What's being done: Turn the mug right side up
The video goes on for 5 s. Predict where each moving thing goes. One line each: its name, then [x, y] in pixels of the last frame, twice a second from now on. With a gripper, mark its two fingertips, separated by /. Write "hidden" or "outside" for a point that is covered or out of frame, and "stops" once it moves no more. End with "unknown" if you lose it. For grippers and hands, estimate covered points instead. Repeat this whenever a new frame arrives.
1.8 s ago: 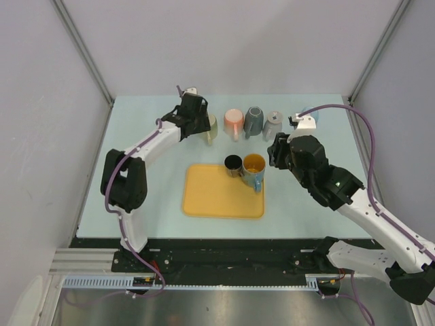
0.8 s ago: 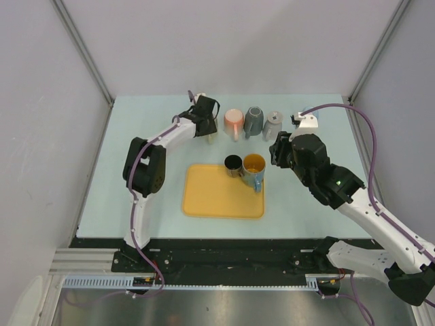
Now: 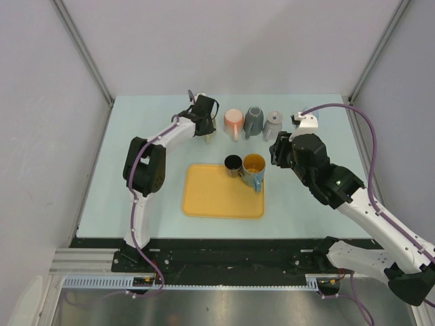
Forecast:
light green mug: [207, 127] [207, 127] [206, 126] [207, 123] [213, 119] [215, 119] [214, 121] [214, 122] [211, 124] [211, 129] [210, 148]
robot's left gripper: [206, 132]/[208, 131] [206, 132]/[207, 131] [202, 133]/[204, 133] [202, 129]/[203, 128] [209, 128]/[210, 127] [208, 131]/[208, 131] [210, 140]/[211, 140] [211, 140]/[211, 140] [208, 140]/[208, 140] [206, 146]/[207, 145] [178, 154]/[184, 153]
robot's right gripper: [272, 147]/[282, 147] [271, 149]/[281, 149] [270, 149]/[280, 149] [267, 152]/[276, 152] [246, 151]/[257, 152] [225, 152]/[227, 154] [216, 147]/[217, 149] [212, 145]/[213, 146] [211, 142]/[211, 142] [212, 147]/[212, 148] [221, 160]/[223, 160]

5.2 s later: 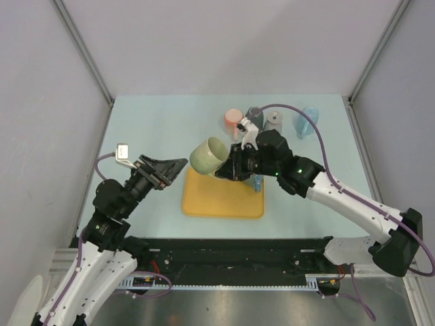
light green mug: [209, 156] [210, 179] [209, 177] [212, 176] [213, 172] stops
robot's left gripper: [177, 162]/[186, 158] [164, 166]/[171, 164] [164, 168]/[170, 166] [156, 165]/[167, 162] [138, 162]/[153, 153] [141, 162]/[156, 153] [142, 163]/[158, 153] [144, 163]/[159, 154] [146, 164]/[162, 154] [159, 160]/[177, 149] [162, 156]/[181, 147]
robot's right gripper: [217, 172]/[219, 171] [217, 189]/[220, 188] [215, 186]/[217, 185] [219, 184]/[222, 183] [218, 181]/[221, 180] [219, 179]/[221, 178] [219, 179]/[221, 178] [219, 182]/[226, 180] [215, 180]/[228, 175] [243, 151]/[260, 148] [233, 173]/[248, 169]

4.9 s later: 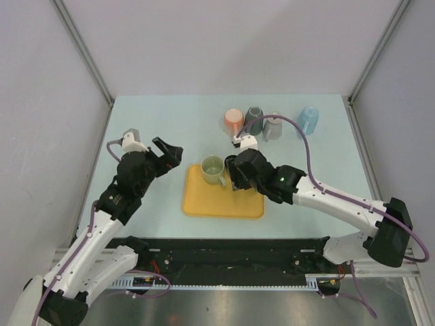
robot's left gripper: [162, 158]/[180, 148] [175, 137]/[194, 127] [205, 119]/[226, 115] [221, 117]/[233, 114] [227, 128]/[239, 126] [229, 128]/[237, 127] [224, 129]/[234, 127] [216, 131]/[230, 131] [219, 128]/[231, 129] [222, 126]/[233, 127] [223, 124]/[233, 125]
robot's right gripper: [233, 177]/[247, 172] [268, 139]/[283, 141] [269, 140]/[284, 143] [276, 143]/[290, 145] [278, 146]/[292, 148] [280, 148]/[294, 151] [280, 150]/[294, 152] [279, 150]/[293, 153] stops

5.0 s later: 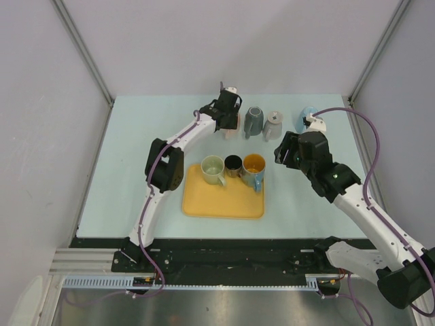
salmon pink mug: [231, 123] [232, 123] [232, 122] [232, 122] [231, 122] [230, 124] [227, 125] [223, 126] [219, 127] stops
robot's left gripper: [223, 124]/[233, 125] [223, 125]/[234, 126] [225, 126]/[232, 127] [225, 128]/[230, 129] [227, 129]/[229, 129] [226, 128]/[228, 128] [226, 119]/[228, 119] [219, 128]/[221, 128] [216, 130]/[218, 131] [212, 135]/[219, 136] [214, 131]/[220, 132]

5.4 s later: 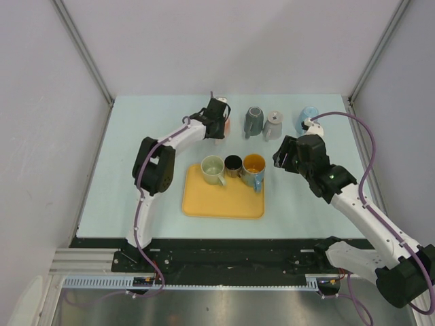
salmon pink mug: [220, 128] [221, 128] [218, 116] [219, 104] [230, 111] [235, 126] [233, 126] [228, 124] [222, 132] [210, 144] [199, 181]
robot's left gripper: [214, 135]/[220, 136] [217, 135]/[218, 135] [216, 128]/[218, 128] [208, 101]/[209, 101] [227, 126]/[227, 126] [231, 143]/[231, 143] [231, 144]/[231, 144] [229, 143]/[229, 143] [224, 146]/[227, 148] [163, 141]/[174, 139] [158, 158]/[172, 153]
robot's right gripper: [275, 156]/[288, 159] [275, 156]/[288, 159] [275, 156]/[288, 160] [257, 154]/[269, 156] [241, 145]/[245, 146] [230, 154]/[231, 153] [224, 154]/[225, 154] [223, 152]/[223, 152] [224, 156]/[224, 156] [215, 169]/[216, 169] [211, 203]/[213, 202]

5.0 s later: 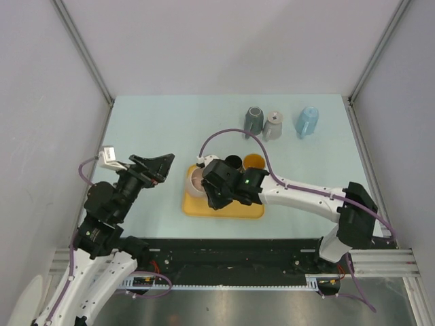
salmon pink mug: [198, 183] [202, 189] [214, 191] [230, 193] [236, 194] [236, 194] [226, 195] [207, 194] [197, 187] [196, 183] [195, 183]
robot's left gripper: [158, 158]/[172, 153] [161, 162]/[176, 156] [165, 165]/[180, 158] [164, 166]/[180, 158] [168, 169]/[185, 160] [170, 168]/[187, 160] [171, 168]/[187, 160] [171, 168]/[187, 161] [169, 168]/[185, 160] [166, 166]/[182, 158] [166, 166]/[182, 158]
robot's right gripper: [211, 204]/[213, 202] [212, 207]/[214, 206] [225, 209]/[227, 208] [242, 211]/[244, 210] [249, 213]/[251, 212] [247, 208]/[249, 207] [240, 218]/[242, 217] [213, 211]/[215, 210] [207, 203]/[209, 202] [208, 200]/[210, 199] [207, 200]/[213, 196]

